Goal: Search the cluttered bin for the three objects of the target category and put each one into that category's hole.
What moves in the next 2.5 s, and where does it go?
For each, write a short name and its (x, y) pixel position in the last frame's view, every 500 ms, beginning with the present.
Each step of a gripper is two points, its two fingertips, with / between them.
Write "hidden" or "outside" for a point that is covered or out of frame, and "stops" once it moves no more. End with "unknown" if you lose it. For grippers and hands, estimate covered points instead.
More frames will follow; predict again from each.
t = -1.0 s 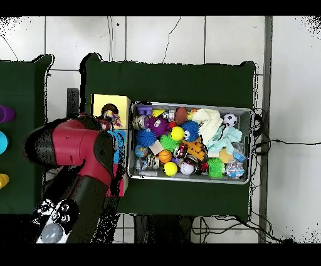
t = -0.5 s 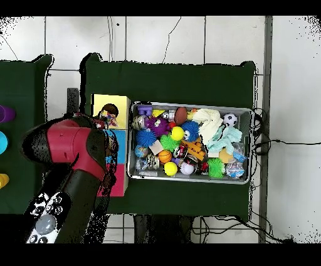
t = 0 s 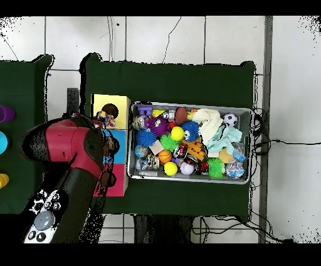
multicolored patterned soft toy: (104, 119) (99, 117) (94, 110) (98, 107) (105, 103) (107, 101)
gripper: (103, 118)/(103, 118) (97, 116)/(97, 116) (90, 109)/(90, 109) (96, 106)/(96, 106) (105, 100)/(105, 100) (106, 100)/(106, 100)

